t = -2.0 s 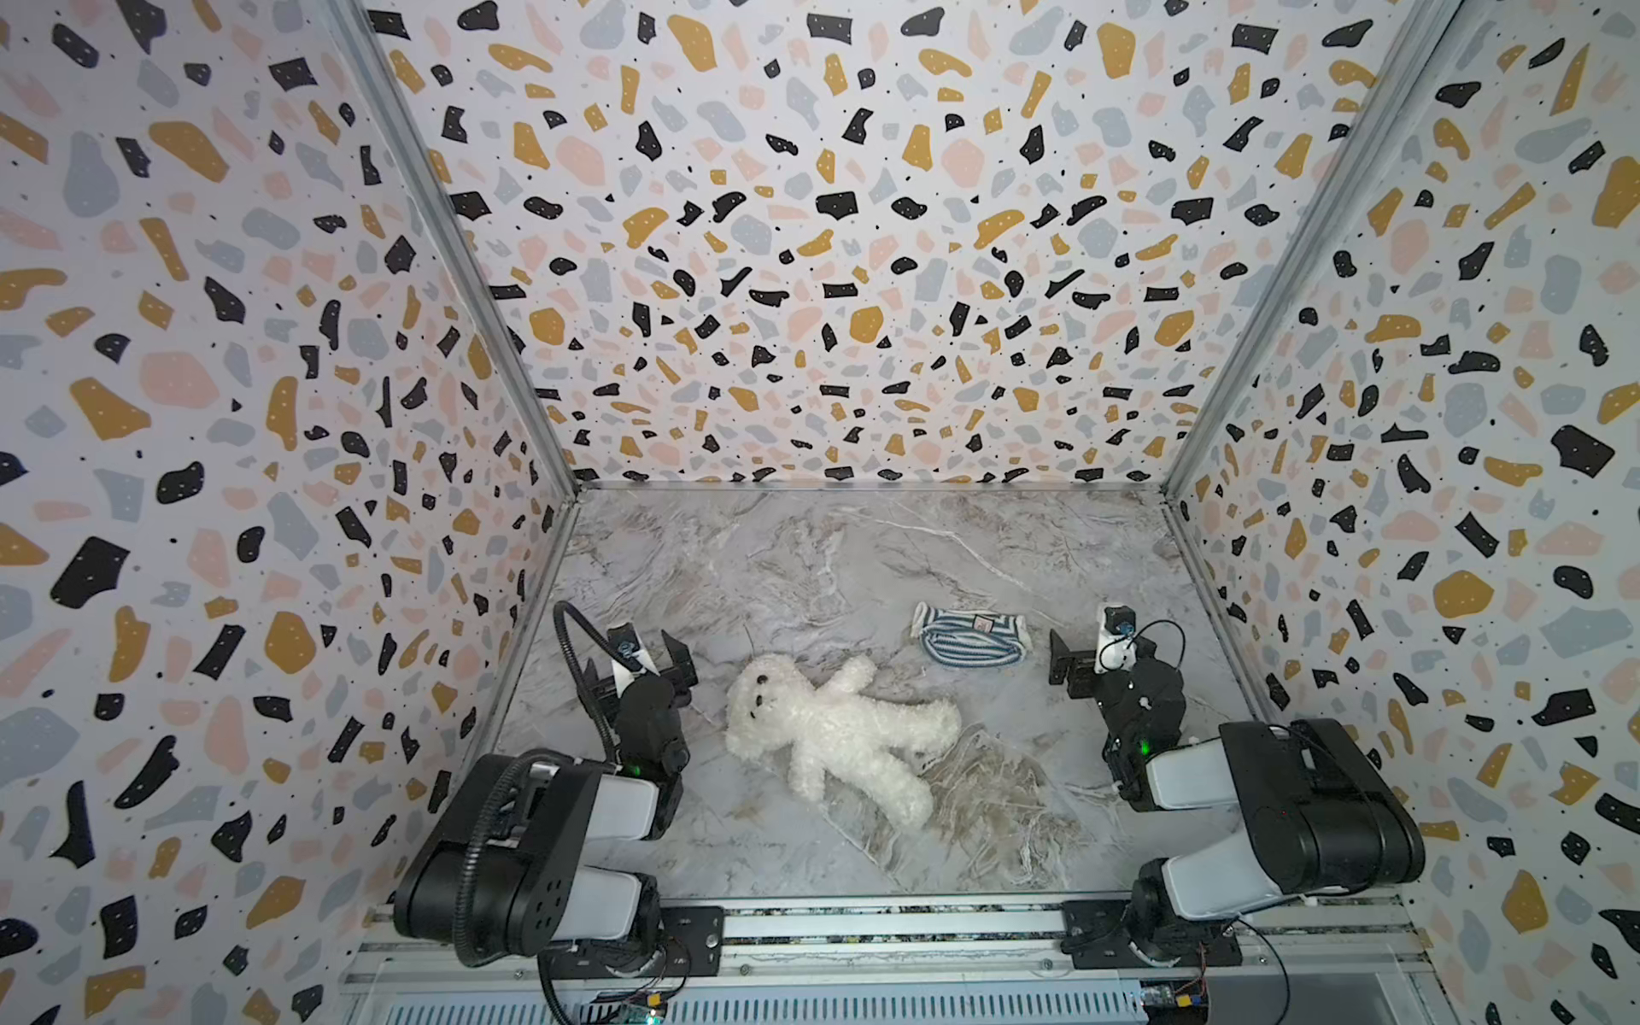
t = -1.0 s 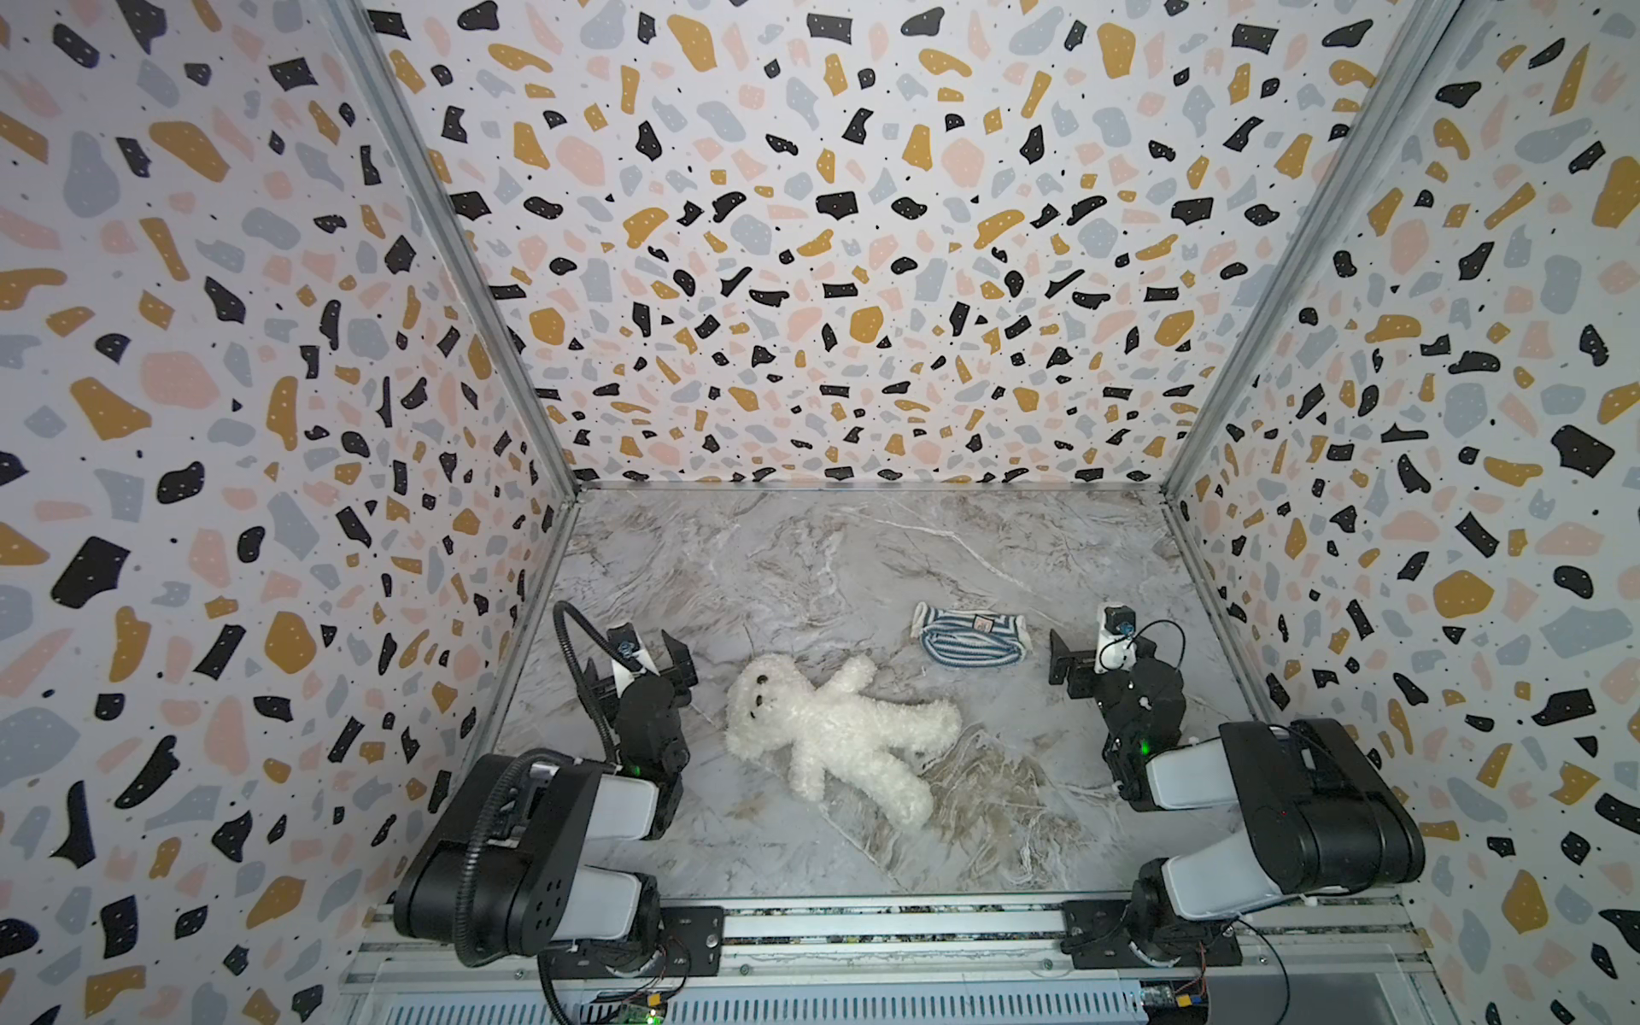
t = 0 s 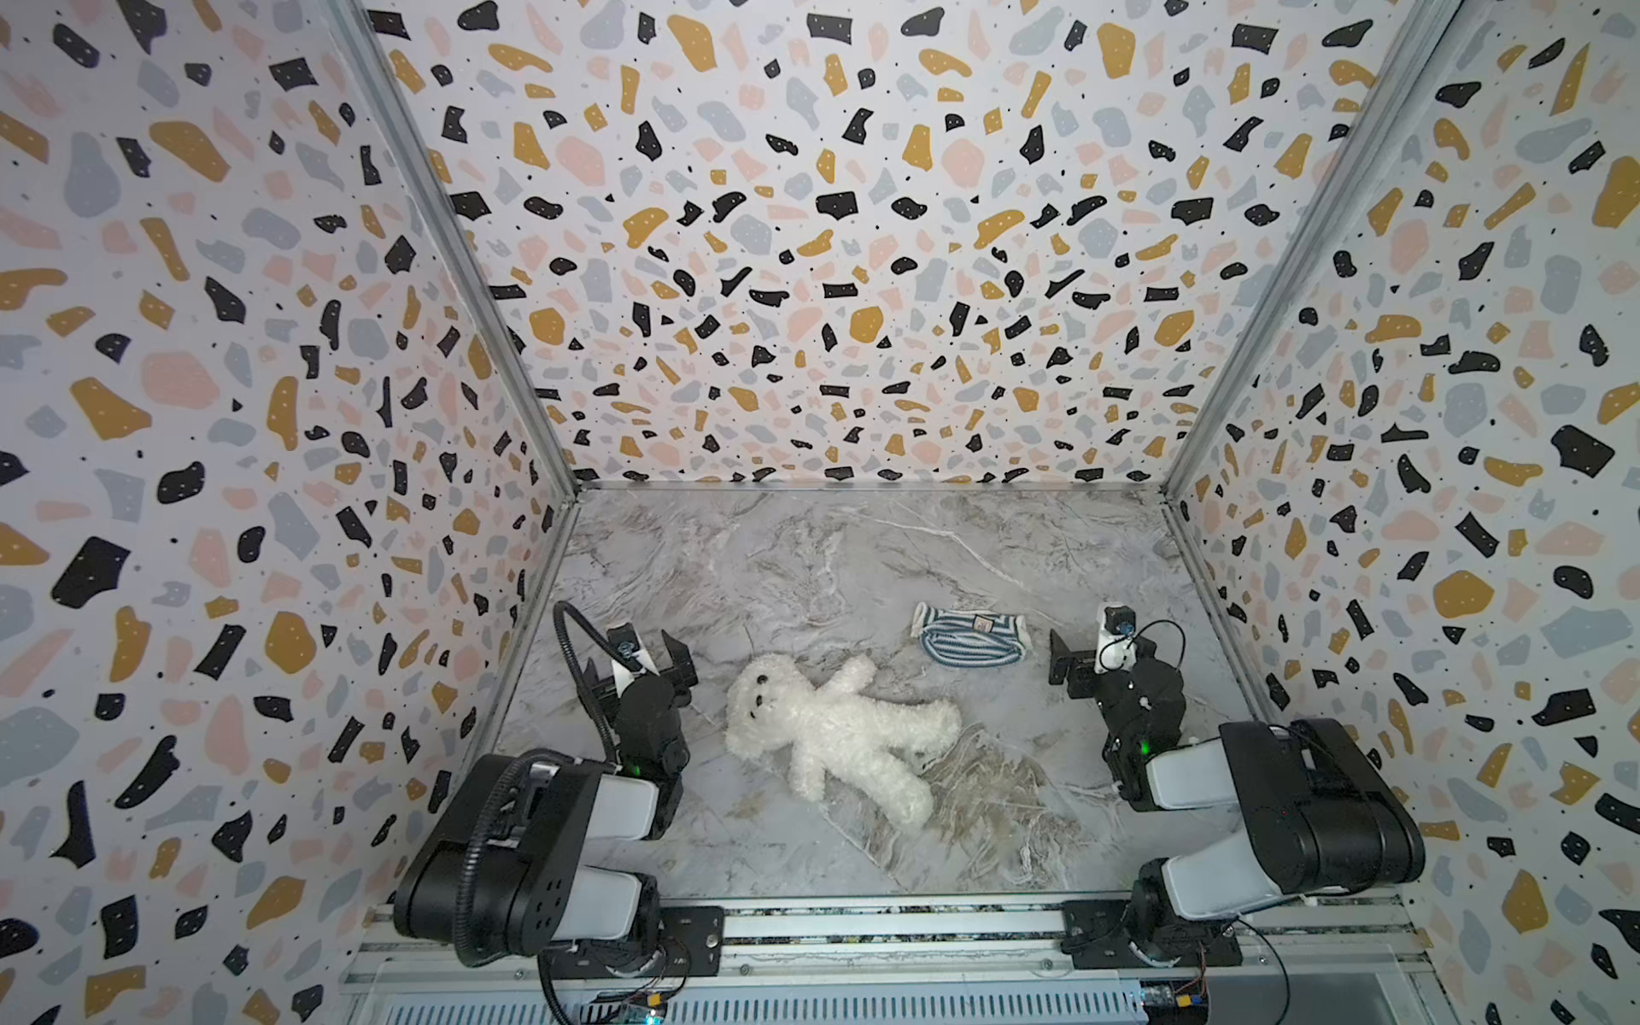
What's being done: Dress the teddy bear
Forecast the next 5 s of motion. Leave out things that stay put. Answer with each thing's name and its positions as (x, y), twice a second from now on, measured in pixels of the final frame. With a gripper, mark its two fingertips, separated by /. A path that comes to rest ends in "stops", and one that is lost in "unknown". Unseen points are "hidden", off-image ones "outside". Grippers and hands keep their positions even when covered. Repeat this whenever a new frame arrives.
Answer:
left gripper: (589, 661)/(666, 630) (587, 651)/(666, 620) (607, 630)/(687, 602) (748, 680)/(793, 679) (810, 696)/(839, 705) (812, 671)/(838, 678) (823, 668)/(846, 678) (831, 659)/(854, 675) stops
right gripper: (1051, 630)/(1138, 630) (1053, 623)/(1140, 623) (1029, 615)/(1112, 621) (920, 677)/(973, 703) (870, 740)/(909, 768) (854, 779)/(901, 808) (912, 723)/(955, 762) (932, 717)/(975, 758) (937, 700)/(976, 739) (943, 675)/(975, 710) (950, 651)/(974, 682)

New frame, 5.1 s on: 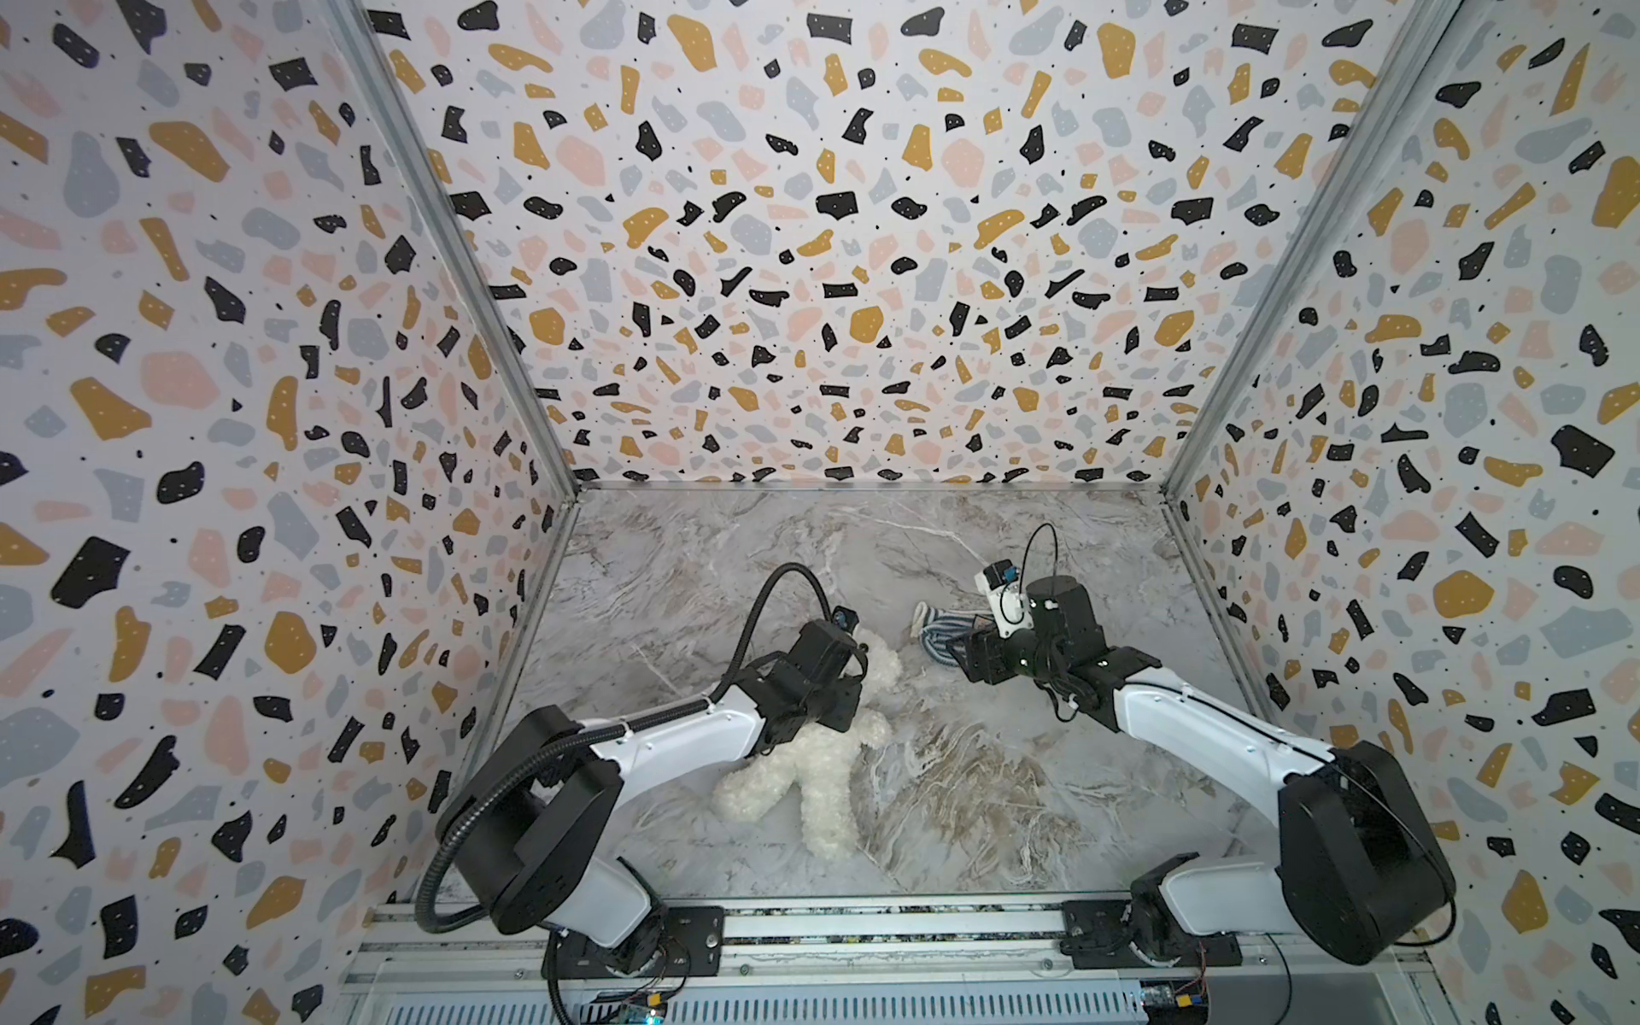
white teddy bear: (817, 738) (811, 741) (806, 740) (802, 738) (800, 740) (801, 741) (802, 741) (804, 742) (840, 762) stops
blue and white striped sweater: (969, 635) (965, 635) (957, 635) (940, 637) (937, 645) (935, 648) (935, 648) (935, 648) (929, 644) (914, 644) (902, 642)
left gripper: (840, 661)/(864, 679) (829, 675)/(849, 690) (821, 680)/(841, 695) (812, 682)/(832, 697) (810, 684)/(831, 699) (810, 685)/(831, 700) (810, 687)/(833, 700) (812, 688)/(835, 701) (851, 713)/(874, 727) (868, 723)/(891, 739) (860, 723)/(882, 738)
right gripper: (951, 646)/(974, 676) (939, 644)/(964, 670) (928, 661)/(951, 686) (909, 662)/(934, 687) (921, 628)/(938, 652) (923, 621)/(939, 643) (920, 630)/(938, 651) (920, 629)/(938, 650) (922, 614)/(937, 639) (911, 626)/(928, 649) (902, 639)/(920, 662)

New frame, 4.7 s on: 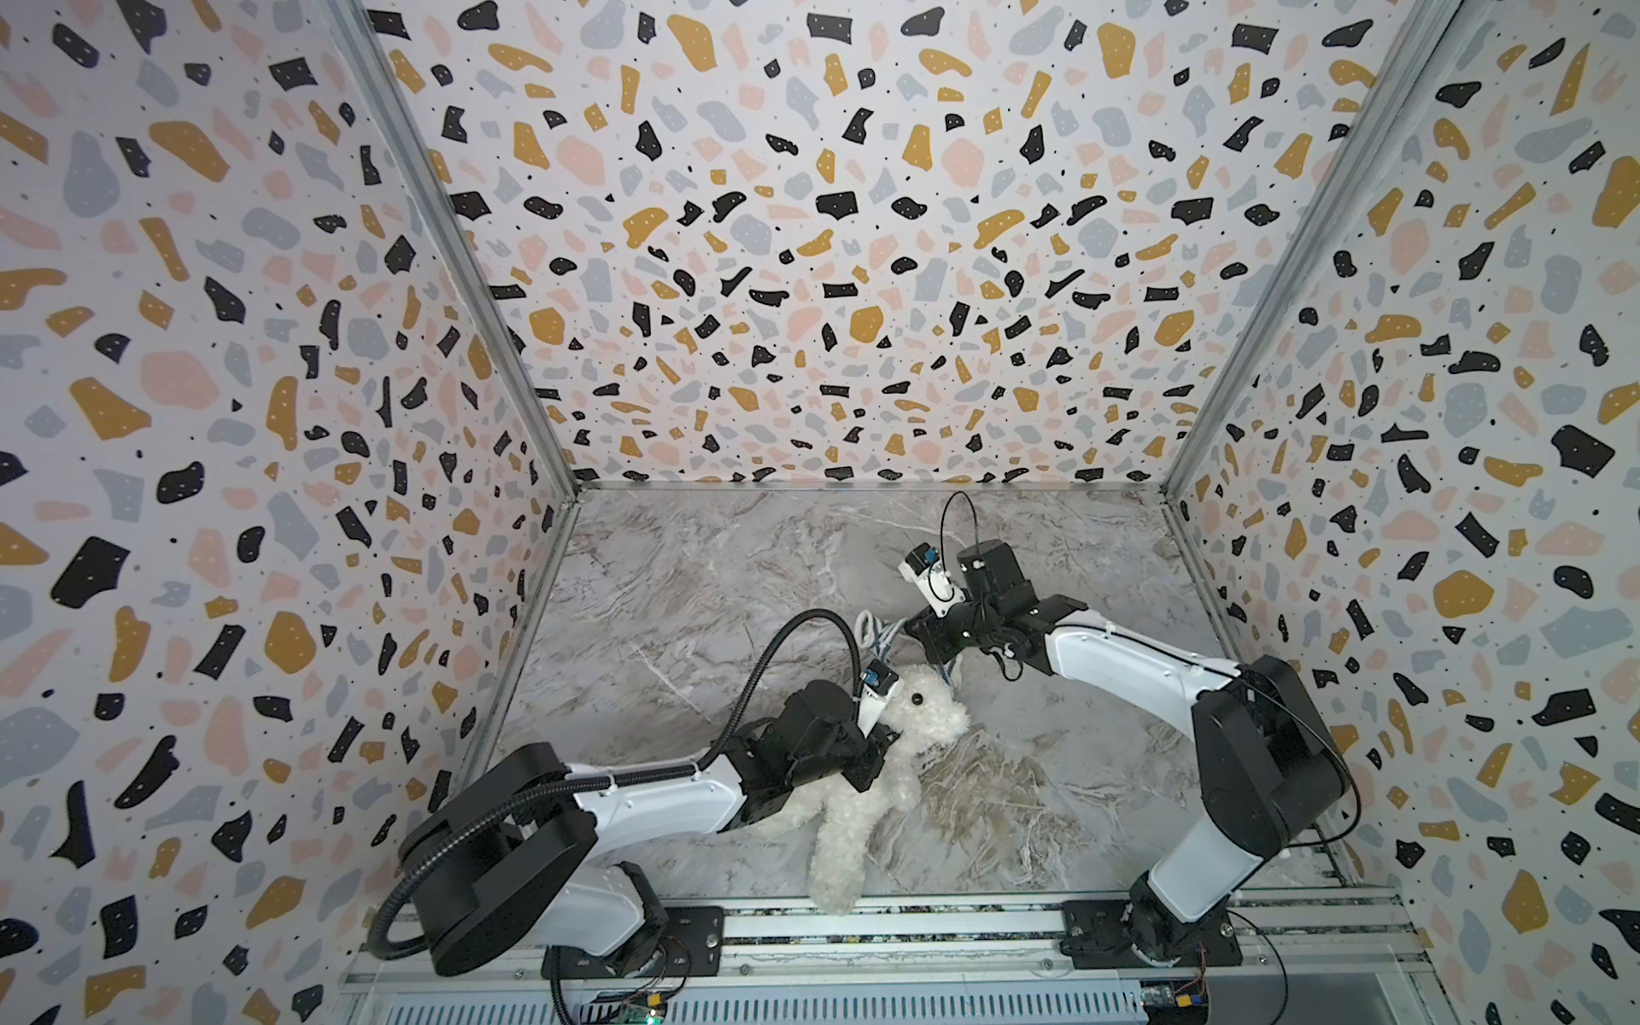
white teddy bear: (856, 771) (847, 765) (837, 760) stops
blue and white striped sweater: (907, 643) (899, 641) (891, 639) (881, 646) (871, 648) stops
left gripper: (869, 725)/(892, 741) (854, 722)/(875, 737) (838, 718)/(859, 734) (829, 720)/(850, 735) (822, 722)/(842, 737) stops
right gripper: (907, 630)/(925, 653) (899, 644)/(917, 667) (891, 658)/(909, 681) (869, 671)/(891, 690) (851, 676)/(872, 690) (844, 683)/(863, 693) (835, 694)/(851, 705) (828, 705)/(843, 715) (830, 717)/(846, 725) (877, 671)/(889, 682) (897, 647)/(909, 661)

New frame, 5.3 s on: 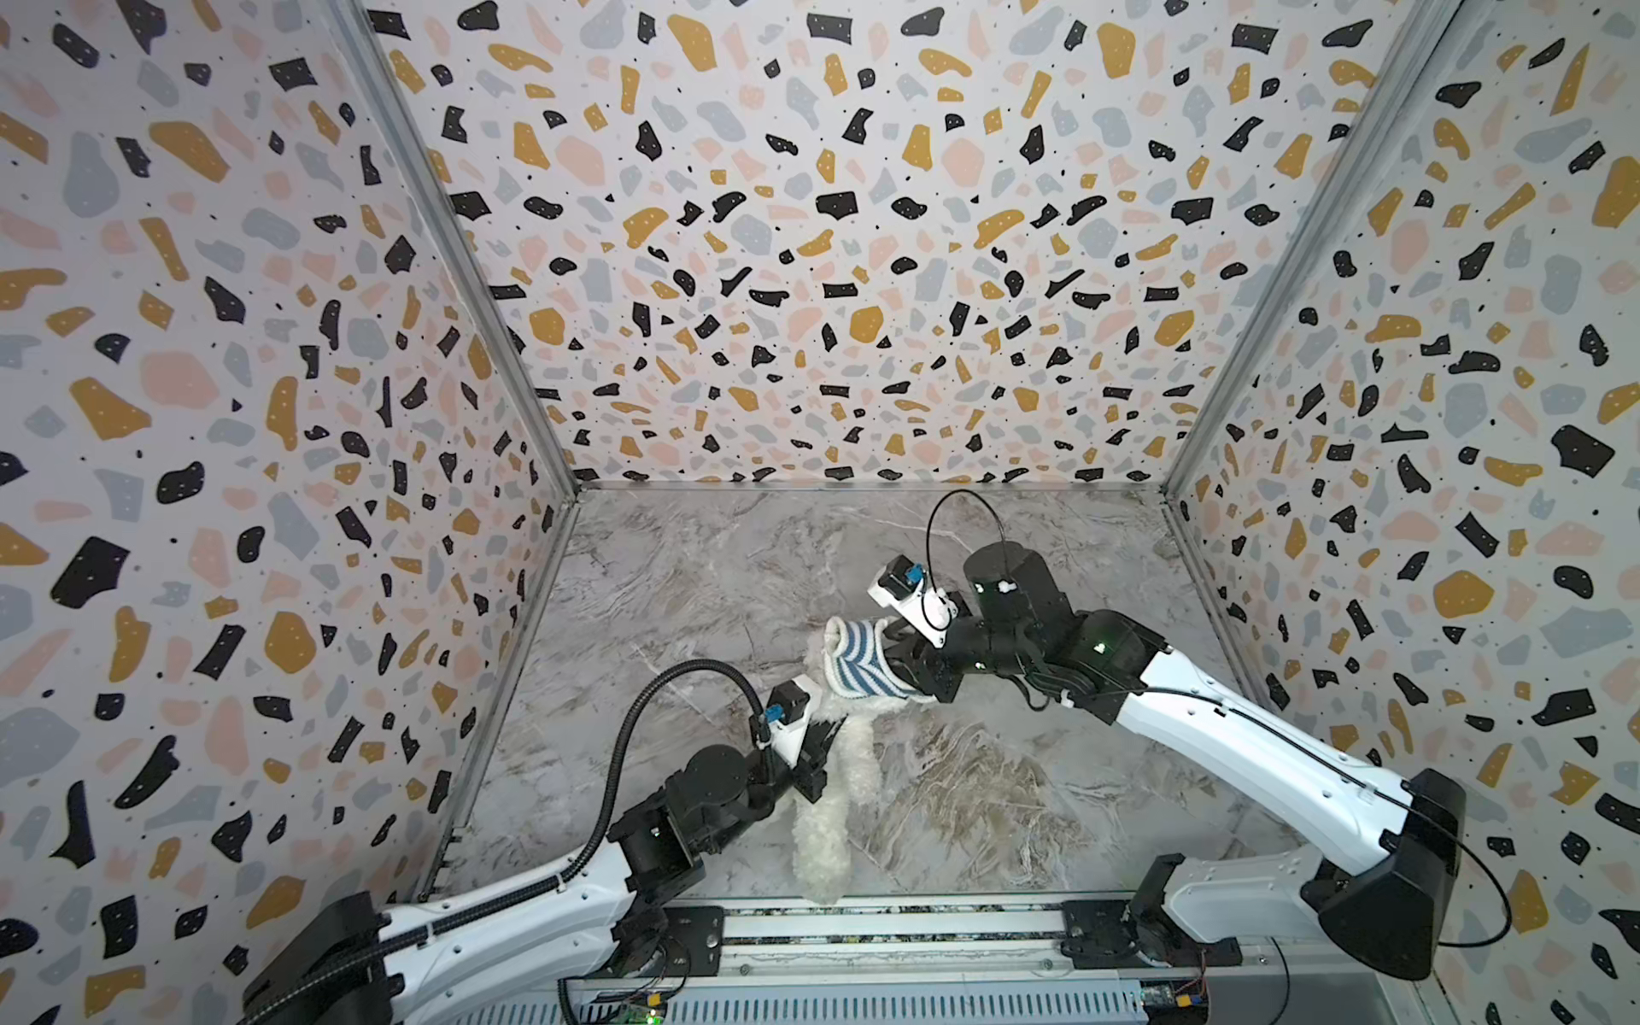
white teddy bear: (830, 756) (828, 761) (829, 761) (830, 760) (835, 753) (855, 715) (863, 692) (858, 705) (858, 707) (857, 714) (856, 721)
blue and white striped sweater: (874, 659) (874, 666) (879, 668) (881, 671) (889, 668) (908, 646) (914, 641) (907, 664) (899, 672) (885, 679) (872, 684)
left gripper: (817, 717)/(840, 725) (817, 723)/(843, 730) (819, 723)/(844, 732) (819, 722)/(845, 732) (822, 712)/(852, 727) (824, 692)/(872, 715) (837, 676)/(877, 695) (866, 664)/(874, 674) (860, 661)/(864, 671) (841, 648)/(843, 658) (826, 637)/(829, 646)
right gripper: (887, 653)/(899, 669) (874, 661)/(889, 679) (878, 660)/(892, 678) (886, 663)/(898, 680) (901, 662)/(913, 679) (925, 638)/(934, 659) (930, 636)/(938, 658) (922, 664)/(930, 682) (915, 675)/(922, 692) (901, 686)/(909, 701) (887, 698)/(895, 713)

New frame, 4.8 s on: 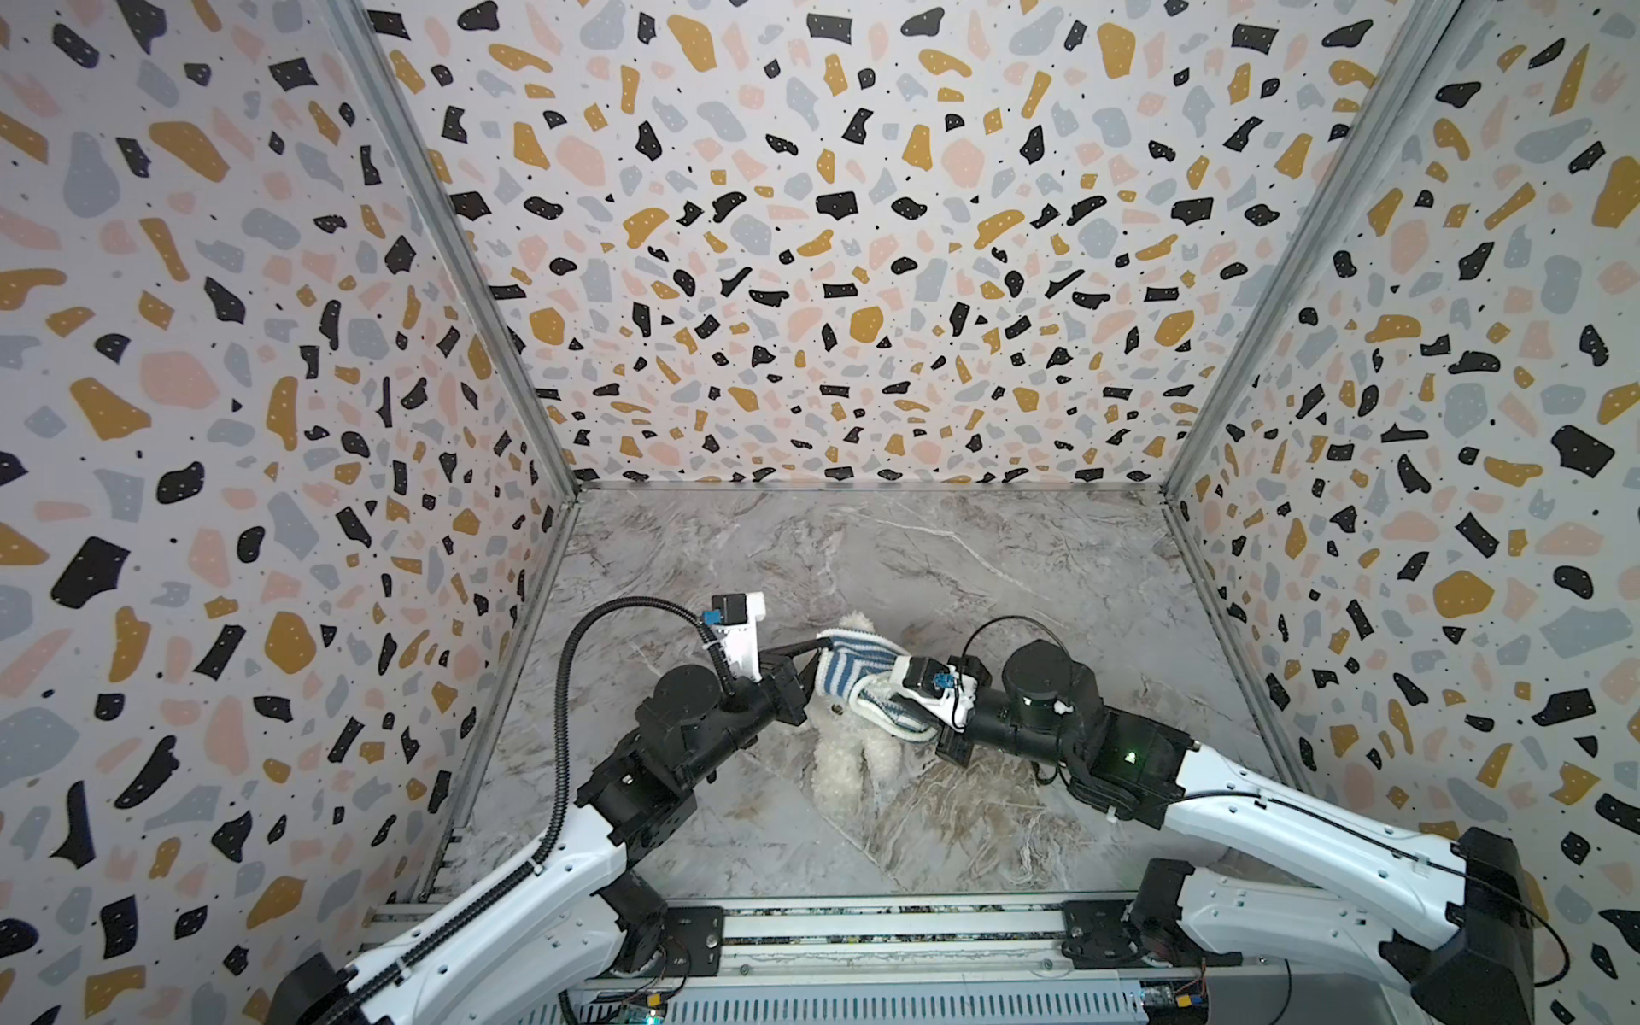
white teddy bear: (856, 720) (856, 722) (858, 733) (860, 748) (862, 757) (864, 764) (864, 764) (856, 741) (860, 718) (865, 695) (869, 676)
blue and white striped sweater: (874, 682) (870, 688) (867, 700) (868, 714) (871, 721) (874, 725) (879, 710) (889, 689) (897, 674) (904, 658) (912, 648)
left gripper: (825, 641)/(828, 648) (827, 632)/(830, 642) (822, 641)/(824, 651) (820, 662)/(823, 672) (823, 669)/(826, 679) (828, 671)/(830, 682) (830, 676)/(833, 687) (838, 659)/(840, 669) (856, 658)/(860, 667) (875, 657)/(879, 665) (889, 656)/(894, 664)
right gripper: (892, 692)/(899, 707) (881, 707)/(889, 722) (879, 730)/(885, 744) (883, 746)/(888, 758) (883, 755)/(888, 768) (881, 764)/(887, 776) (897, 735)/(902, 748) (910, 700)/(915, 712) (915, 686)/(919, 698) (921, 672)/(924, 683) (928, 661)/(930, 671)

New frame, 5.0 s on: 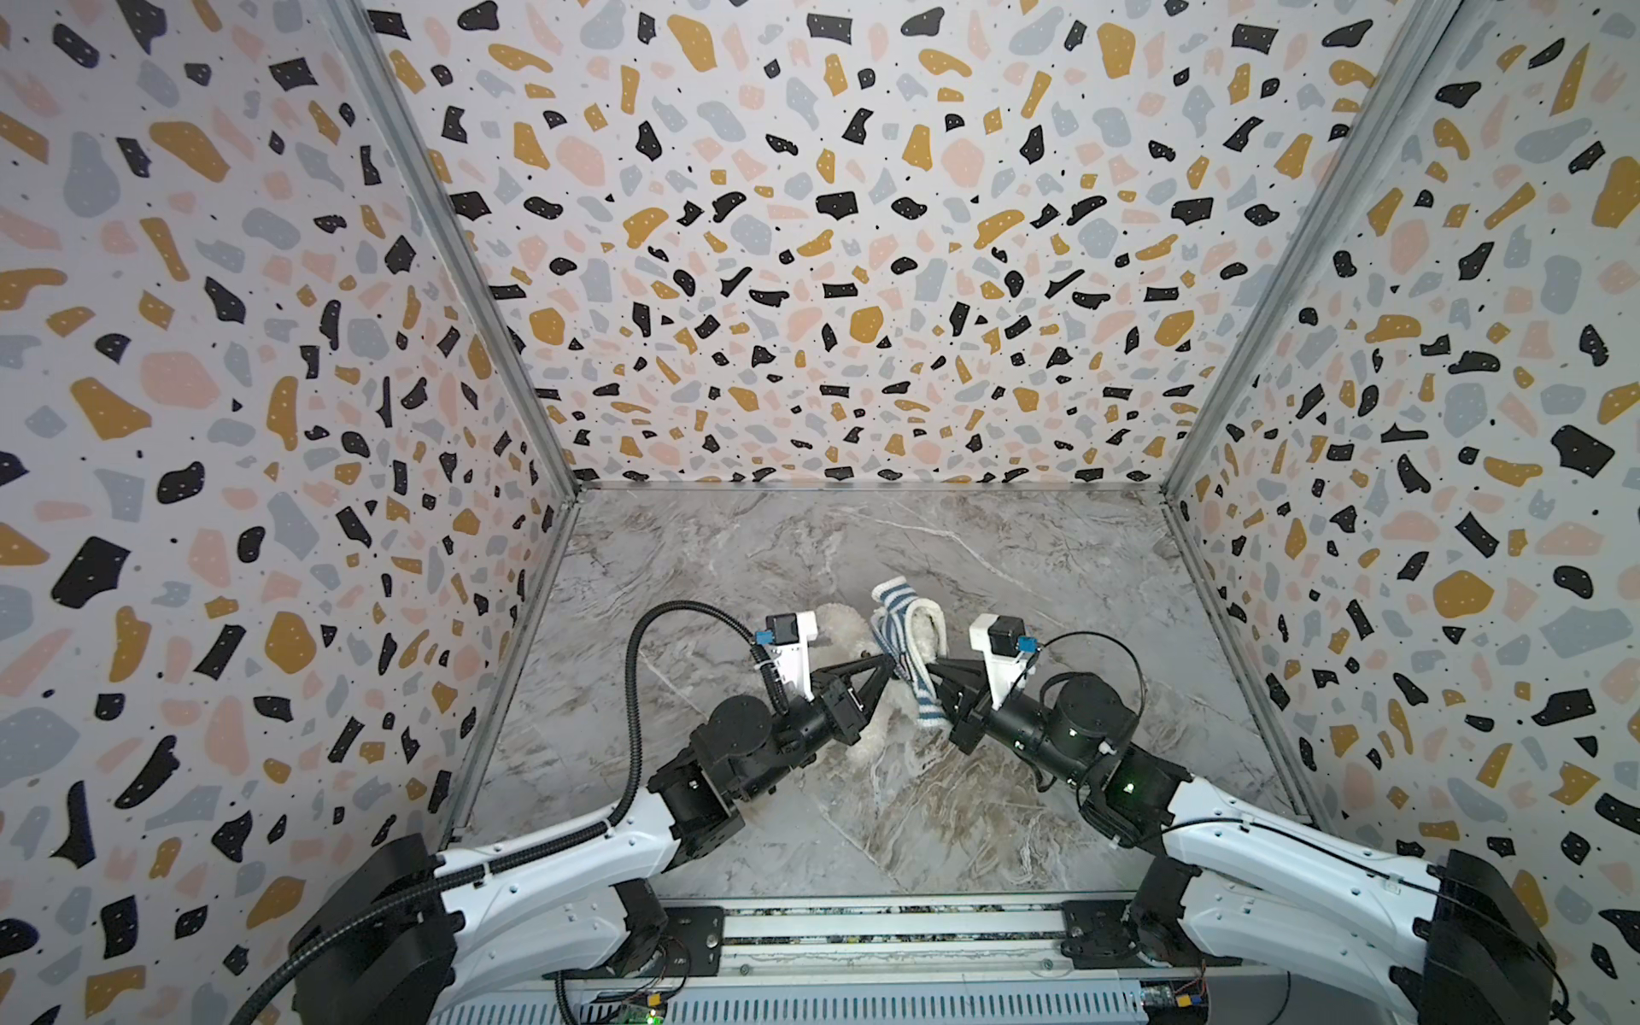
left gripper: (889, 656)/(894, 664) (897, 655)/(902, 662) (895, 661)/(900, 669) (889, 674)/(894, 681) (881, 689)/(886, 697) (892, 694)/(897, 705) (881, 694)/(887, 705) (905, 725)/(915, 751) (898, 720)/(908, 741) (889, 714)/(898, 730) (880, 711)/(888, 723)

